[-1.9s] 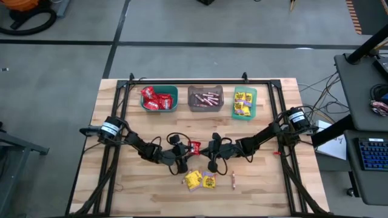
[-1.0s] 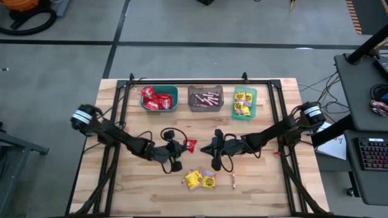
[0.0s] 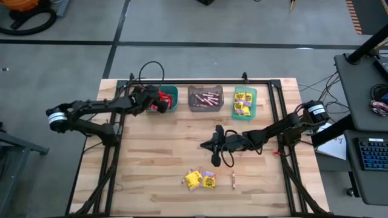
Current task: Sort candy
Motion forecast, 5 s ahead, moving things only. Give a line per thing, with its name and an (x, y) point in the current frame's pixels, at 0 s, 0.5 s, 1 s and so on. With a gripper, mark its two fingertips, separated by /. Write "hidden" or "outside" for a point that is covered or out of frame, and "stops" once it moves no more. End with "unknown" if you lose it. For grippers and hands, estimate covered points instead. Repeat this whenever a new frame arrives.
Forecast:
robot's left gripper: (157, 94)/(158, 95) (158, 96)/(163, 100) (170, 115)/(174, 120) (176, 135)/(179, 140) (176, 139)/(177, 146) (164, 137)/(164, 144) (156, 133)/(156, 140) (154, 129)/(153, 137) (147, 118)/(148, 125) stops
robot's right gripper: (200, 145)/(200, 145) (200, 143)/(200, 143) (200, 141)/(200, 141) (199, 146)/(199, 146) (202, 155)/(202, 155) (224, 169)/(224, 169) (238, 182)/(238, 182) (234, 181)/(237, 179) (235, 182)/(238, 180) (234, 180)/(237, 178) (232, 177)/(233, 177)

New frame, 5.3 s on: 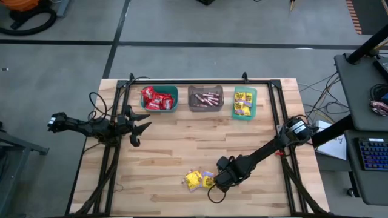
robot's left gripper: (150, 116)/(151, 122) (151, 117)/(152, 123) (152, 118)/(154, 124) (152, 118)/(153, 124) (152, 118)/(153, 123) (156, 123)/(157, 126) (160, 130)/(161, 133) (168, 137)/(169, 141) (169, 141)/(170, 145) (171, 141)/(172, 146) (172, 142)/(173, 147)
robot's right gripper: (229, 175)/(229, 175) (216, 145)/(216, 145) (190, 101)/(190, 101) (194, 91)/(194, 90) (192, 94)/(196, 90) (194, 113)/(196, 109) (212, 155)/(212, 149) (217, 173)/(215, 166) (212, 177)/(214, 170) (209, 178)/(210, 171) (208, 176)/(208, 174)

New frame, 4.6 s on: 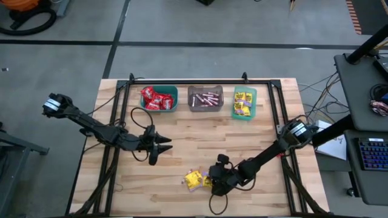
yellow candy packet: (209, 180) (208, 179) (213, 168) hidden (241, 103) hidden hidden (242, 94) stops
pink candy roll: (187, 176) (187, 176) (187, 176) (187, 176) (187, 176) (187, 176) (187, 176) (187, 176) (186, 174) (185, 170) (184, 166)
robot's left gripper: (171, 141)/(172, 146) (172, 142)/(173, 147) (172, 141)/(173, 147) (173, 141)/(174, 146) (173, 140)/(174, 145) (174, 157)/(174, 163) (180, 176)/(181, 182) (183, 175)/(185, 182) (182, 174)/(182, 177) (179, 174)/(179, 175) (179, 168)/(179, 168)
robot's right gripper: (209, 177)/(210, 171) (208, 175)/(208, 175) (210, 165)/(210, 165) (235, 108)/(235, 108) (244, 91)/(246, 90) (232, 104)/(237, 101) (226, 126)/(230, 121) (225, 131)/(229, 126) (222, 135)/(225, 129) (215, 145)/(218, 139) (195, 165)/(195, 158)

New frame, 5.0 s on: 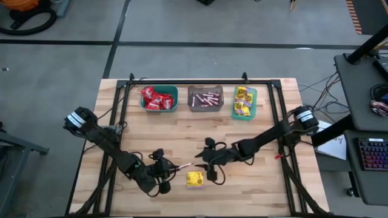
pink candy roll: (184, 166) (184, 165) (185, 165) (189, 163) hidden hidden hidden hidden (202, 105) stops
robot's left gripper: (179, 168)/(179, 168) (180, 166)/(180, 166) (181, 166)/(181, 167) (180, 164)/(181, 168) (177, 164)/(178, 169) (176, 164)/(176, 168) (174, 162)/(174, 163) (168, 147)/(168, 147) (167, 137)/(167, 137) (167, 146)/(167, 146) (169, 148)/(169, 148)
robot's right gripper: (195, 165)/(195, 158) (188, 169)/(187, 162) (188, 167)/(188, 166) (190, 165)/(190, 163) (196, 141)/(196, 140) (198, 109)/(199, 107) (205, 95)/(206, 94) (202, 97)/(203, 96) (203, 96)/(204, 95) (207, 136)/(207, 134) (210, 166)/(210, 164)

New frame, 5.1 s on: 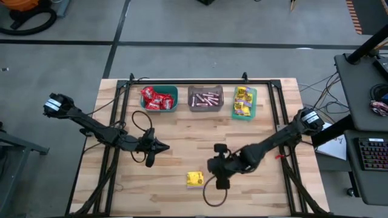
yellow candy packet: (195, 179) (195, 179) (195, 179) (195, 179) (194, 179) (193, 180) (192, 180) (184, 188) (175, 191) (186, 174) (202, 121)
robot's left gripper: (169, 148)/(169, 148) (170, 147)/(170, 147) (170, 147)/(170, 147) (170, 147)/(170, 147) (170, 146)/(170, 146) (170, 145)/(170, 145) (170, 144)/(170, 144) (170, 159)/(168, 166) (169, 183)/(166, 192) (172, 186)/(170, 195) (176, 175)/(176, 185)
robot's right gripper: (211, 169)/(210, 166) (205, 184)/(205, 181) (204, 182)/(204, 180) (198, 186)/(198, 179) (195, 189)/(195, 182) (195, 186)/(196, 179) (195, 178)/(195, 178) (187, 192)/(187, 192) (179, 194)/(179, 194) (191, 176)/(191, 176) (202, 121)/(202, 121)

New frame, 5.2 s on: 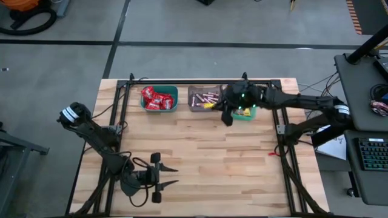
yellow candy packet: (209, 105) (218, 103) (224, 101) (221, 103) (233, 95) (241, 102) (241, 104) (241, 106) stops
robot's left gripper: (178, 172)/(178, 180) (184, 167)/(184, 168) (169, 157)/(169, 157) (158, 150)/(158, 150) (159, 149)/(159, 149) (159, 148)/(159, 148) (159, 147)/(159, 147) (157, 145)/(157, 145) (150, 141)/(150, 141) (148, 136)/(148, 136) (149, 124)/(149, 124)
robot's right gripper: (212, 109)/(212, 109) (225, 100)/(225, 100) (226, 104)/(226, 104) (224, 105)/(224, 105) (234, 96)/(234, 96) (243, 103)/(244, 102) (238, 96)/(242, 95) (229, 100)/(231, 97) (226, 114)/(227, 110) (235, 119)/(234, 115) (239, 122)/(239, 119)

